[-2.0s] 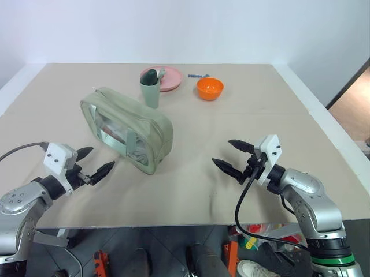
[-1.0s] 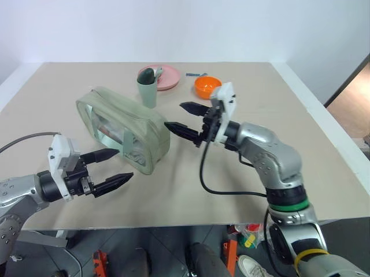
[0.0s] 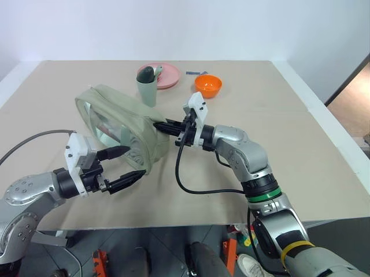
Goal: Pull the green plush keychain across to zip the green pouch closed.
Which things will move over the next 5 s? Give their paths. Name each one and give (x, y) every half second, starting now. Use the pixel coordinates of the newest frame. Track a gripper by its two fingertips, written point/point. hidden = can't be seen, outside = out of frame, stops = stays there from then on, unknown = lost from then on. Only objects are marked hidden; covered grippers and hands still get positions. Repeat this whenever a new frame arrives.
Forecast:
green zip pouch with clear window: (122, 128) (163, 134) (180, 131) (181, 131) (181, 131) (180, 131) (180, 133) (181, 135) (183, 137) (180, 137) (179, 136)
green plush keychain: hidden hidden (136, 110) (138, 110) (138, 110) (136, 110) (135, 114) (134, 118) (133, 123) (131, 123) (129, 123)
left gripper: (131, 148)/(146, 170) (134, 147)/(149, 170) (148, 151)/(158, 179) (154, 154)/(161, 184) (157, 152)/(162, 184) (156, 152)/(163, 182) (154, 149)/(163, 178) (151, 146)/(162, 173) (149, 143)/(161, 167) (101, 123)/(116, 122) (126, 128)/(131, 132)
right gripper: (157, 120)/(153, 124) (207, 117)/(203, 122) (219, 104)/(216, 118) (241, 87)/(230, 112) (224, 120)/(208, 141) (216, 129)/(211, 133) (218, 129)/(213, 134) (221, 131)/(216, 136) (224, 133)/(220, 138) (221, 132)/(216, 137) (220, 131)/(214, 136)

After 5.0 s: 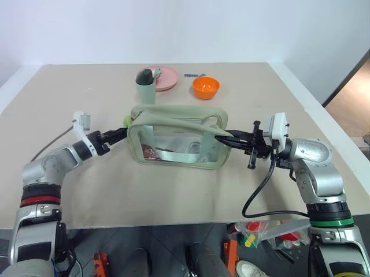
green zip pouch with clear window: (179, 136) (180, 137) (180, 138) (183, 137) (192, 133) (190, 128) (182, 132) (177, 140) stops
green plush keychain: (129, 123) (131, 123) (128, 107) (166, 83) (186, 93) (184, 79) (180, 84) (182, 110) (173, 113) (166, 110) (160, 108)
left gripper: (126, 128)/(131, 132) (127, 125)/(131, 127) (123, 103)/(126, 107) (161, 74)/(164, 80) (181, 84)/(184, 89) (179, 69)/(182, 75) (174, 74)/(177, 81) (179, 100)/(185, 107) (160, 110)/(174, 122) (140, 117)/(154, 131) (128, 127)/(141, 139)

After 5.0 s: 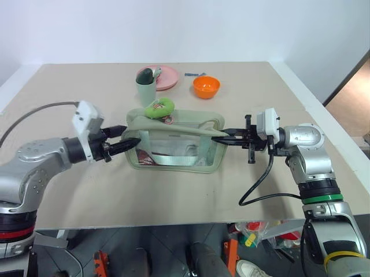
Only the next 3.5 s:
green zip pouch with clear window: (176, 141) (177, 140) (179, 141) (186, 141) (187, 141) (190, 134) (193, 126) (197, 117)
green plush keychain: (160, 108) (160, 107) (161, 108) (168, 107) (169, 110) (192, 111) (221, 113) (250, 115)
left gripper: (128, 127)/(141, 139) (135, 133)/(139, 135) (137, 133)/(141, 135) (143, 132)/(147, 134) (145, 130)/(149, 133) (149, 125)/(152, 127) (153, 119)/(157, 121) (157, 112)/(161, 114)
right gripper: (217, 131)/(211, 138) (220, 130)/(213, 141) (247, 86)/(239, 107) (182, 81)/(169, 95) (175, 99)/(167, 109) (194, 105)/(190, 110) (221, 109)/(218, 113) (248, 114)/(246, 117)

